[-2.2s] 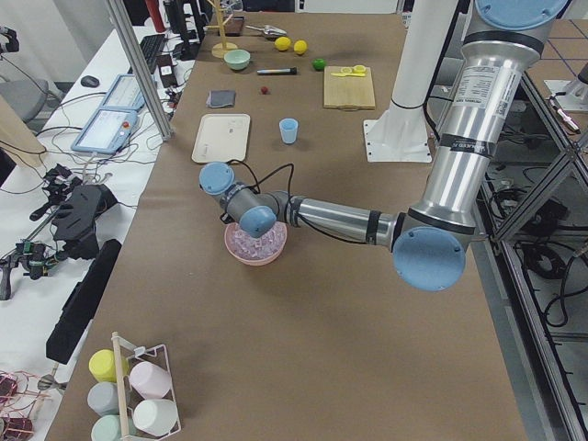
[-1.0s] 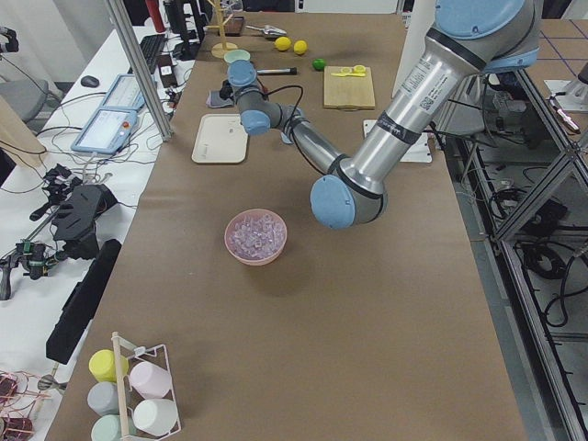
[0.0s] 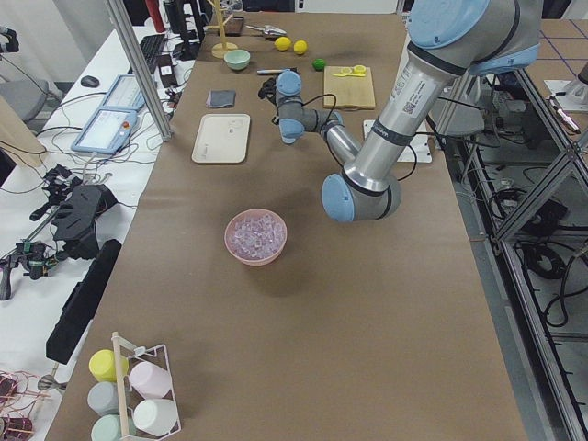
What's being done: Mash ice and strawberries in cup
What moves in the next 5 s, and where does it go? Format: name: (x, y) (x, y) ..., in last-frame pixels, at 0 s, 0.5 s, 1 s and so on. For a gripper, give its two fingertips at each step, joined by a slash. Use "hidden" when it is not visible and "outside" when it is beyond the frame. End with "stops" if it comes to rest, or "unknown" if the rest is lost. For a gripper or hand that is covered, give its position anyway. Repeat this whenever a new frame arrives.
robot's left gripper: (280, 121)/(283, 117) (287, 126)/(290, 122) (290, 124)/(293, 120) (286, 122)/(289, 118) (283, 122)/(288, 116) (277, 125)/(289, 109) (250, 142)/(264, 126) (217, 166)/(234, 151) (190, 205)/(209, 188) (174, 242)/(193, 221) (174, 273)/(190, 248)
robot's right gripper: (300, 10)/(300, 4) (300, 9)/(301, 4) (301, 9)/(302, 4) (302, 9)/(302, 4) (301, 9)/(302, 3) (301, 9)/(301, 3) (302, 7)/(302, 1) (300, 4)/outside (296, 5)/(296, 1) (283, 9)/(283, 4) (272, 25)/(271, 18)

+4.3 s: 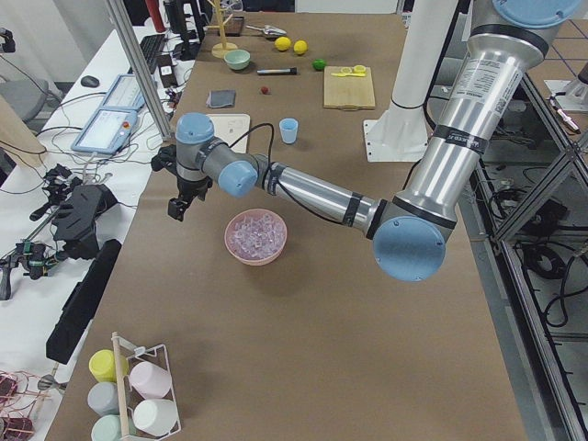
robot's left gripper: (177, 227)/(197, 208) (171, 261)/(189, 237) (177, 282)/(193, 255) (178, 289)/(194, 261) (182, 292)/(198, 264) (180, 292)/(196, 265) (179, 292)/(196, 266) (180, 291)/(196, 265) (182, 293)/(198, 267) stops
robot's right gripper: (289, 7)/(289, 2) (276, 15)/(276, 9) (268, 39)/(267, 30) (264, 58)/(265, 48) (261, 81)/(263, 71) (262, 90)/(265, 80) (262, 93)/(266, 82) (261, 94)/(265, 83) (261, 94)/(264, 85) (263, 96)/(266, 89) (261, 92)/(262, 89)

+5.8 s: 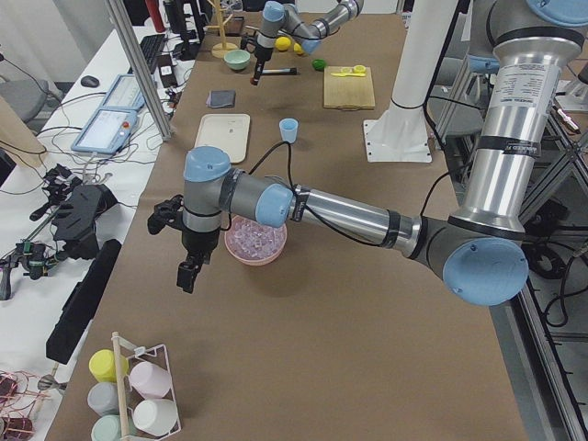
red strawberry: (254, 82) (261, 89) (269, 97) (276, 104) (283, 110) (288, 115) hidden hidden hidden hidden hidden
robot's left gripper: (188, 292)/(204, 266) (195, 283)/(211, 257) (196, 283)/(212, 256) (196, 284)/(212, 258) (197, 285)/(212, 259) (197, 285)/(212, 259) (196, 286)/(212, 259) (195, 285)/(211, 259) (194, 280)/(210, 254) (187, 269)/(205, 244) (184, 265)/(202, 241)
robot's right gripper: (253, 85)/(254, 82) (262, 92)/(262, 89) (269, 100)/(268, 97) (279, 111)/(278, 108) (285, 116)/(284, 113) (290, 120)/(288, 117) (290, 119)/(286, 112) (279, 105)/(275, 97) (261, 75)/(261, 68) (259, 63)/(260, 54) (259, 63)/(260, 53)

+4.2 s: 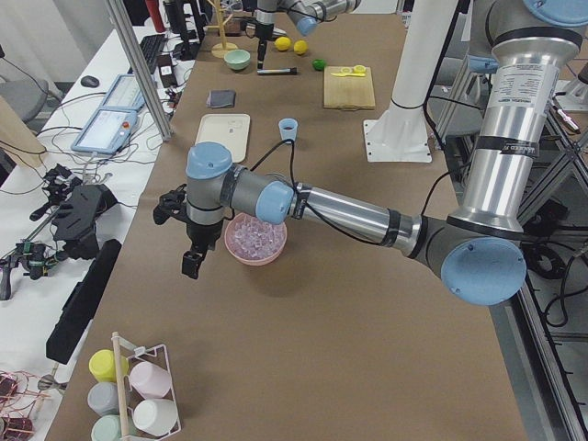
steel muddler with black tip: (277, 72) (277, 72) (277, 72) (277, 72) (277, 72) (277, 72) (277, 72) (277, 71) (277, 71) (271, 64) (264, 54)
robot's left gripper: (193, 277)/(209, 251) (185, 266)/(203, 242) (184, 267)/(202, 243) (187, 272)/(206, 248) (188, 274)/(207, 249) (192, 278)/(211, 253) (193, 279)/(212, 255) (194, 280)/(213, 256) (194, 280)/(213, 255) (193, 278)/(212, 253) (191, 273)/(211, 249)
robot's right gripper: (259, 69)/(260, 62) (259, 63)/(260, 53) (259, 63)/(260, 53) (262, 66)/(262, 56) (265, 72)/(265, 61) (265, 75)/(264, 65) (264, 76)/(263, 68) (264, 76)/(263, 69) (264, 76)/(264, 72) (261, 72)/(261, 69) (250, 57)/(250, 54)

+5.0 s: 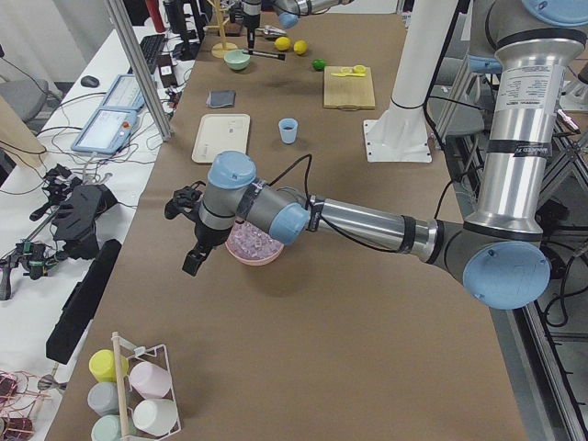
steel muddler with black tip: (264, 54) (262, 57) (261, 60) (260, 63) (266, 73) (272, 83) (276, 91) (277, 97) (277, 103) (279, 105) (280, 107)
robot's left gripper: (191, 273)/(211, 249) (202, 269)/(221, 243) (213, 276)/(230, 249) (215, 280)/(230, 252) (219, 295)/(232, 266) (221, 303)/(233, 274) stops
robot's right gripper: (251, 57)/(250, 54) (247, 47)/(247, 44) (243, 37)/(241, 35) (247, 51)/(245, 49) (255, 64)/(253, 62) (263, 72)/(261, 70) (268, 80)/(266, 77) (266, 84)/(264, 81) (267, 91)/(265, 87) (270, 96)/(269, 92) (272, 99)/(270, 96)

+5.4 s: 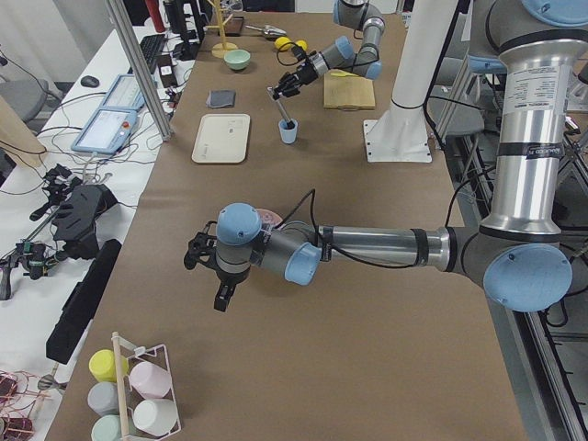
steel muddler with black tip: (281, 108) (276, 97) (277, 100) (279, 105) (279, 106) (275, 101) (271, 96) (267, 87) (265, 78) (262, 68) (267, 62)
robot's left gripper: (223, 305)/(236, 276) (225, 308)/(237, 278) (224, 307)/(237, 277) (223, 307)/(236, 277) (223, 308)/(235, 278) (223, 307)/(235, 277) (221, 304)/(234, 275) (214, 295)/(228, 267) (206, 279)/(222, 251) (199, 266)/(217, 239) (194, 257)/(212, 231)
robot's right gripper: (272, 97)/(270, 94) (267, 85)/(266, 82) (267, 88)/(265, 85) (269, 94)/(267, 91) (271, 99)/(270, 95) (272, 100)/(270, 97) (265, 90)/(263, 87) (252, 76)/(250, 73) (245, 66)/(244, 64) (243, 62)/(242, 60) (252, 59)/(252, 58)

